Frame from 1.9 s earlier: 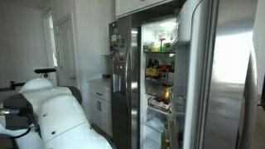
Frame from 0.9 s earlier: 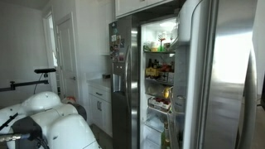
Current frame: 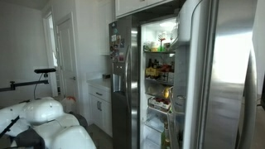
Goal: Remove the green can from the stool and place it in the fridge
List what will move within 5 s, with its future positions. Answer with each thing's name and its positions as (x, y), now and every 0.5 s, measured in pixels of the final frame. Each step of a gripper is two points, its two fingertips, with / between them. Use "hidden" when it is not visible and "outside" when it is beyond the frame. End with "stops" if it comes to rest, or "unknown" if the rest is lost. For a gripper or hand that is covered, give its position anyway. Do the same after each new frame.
green and white can: hidden hidden hidden hidden hidden hidden hidden hidden (145, 123) (146, 111) (150, 93)
gripper: outside outside outside outside outside outside outside outside/(143, 147) (147, 129)/(144, 122) (147, 109)/(143, 104) (151, 89)/(147, 86)

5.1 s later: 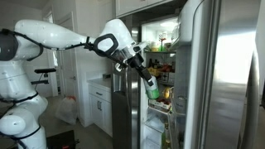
green and white can: (152, 88) (161, 81) (173, 84) (179, 88) (179, 92) (179, 99) (179, 100) (178, 101) stops
gripper: (152, 85)/(148, 82) (162, 78)/(157, 77) (174, 80)/(167, 79) (181, 83)/(173, 83) (182, 87)/(173, 86) (184, 96)/(174, 95) (183, 96)/(174, 95) (183, 99)/(173, 97) (185, 96)/(172, 93) (184, 92)/(171, 89) (180, 91)/(168, 88)

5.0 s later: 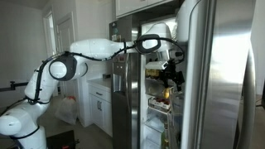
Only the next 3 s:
gripper: (180, 91)/(168, 88) (176, 89)/(163, 86) (171, 89)/(158, 87) (167, 88)/(153, 85) (159, 81)/(146, 79) (155, 80)/(142, 77) (155, 80)/(142, 78)

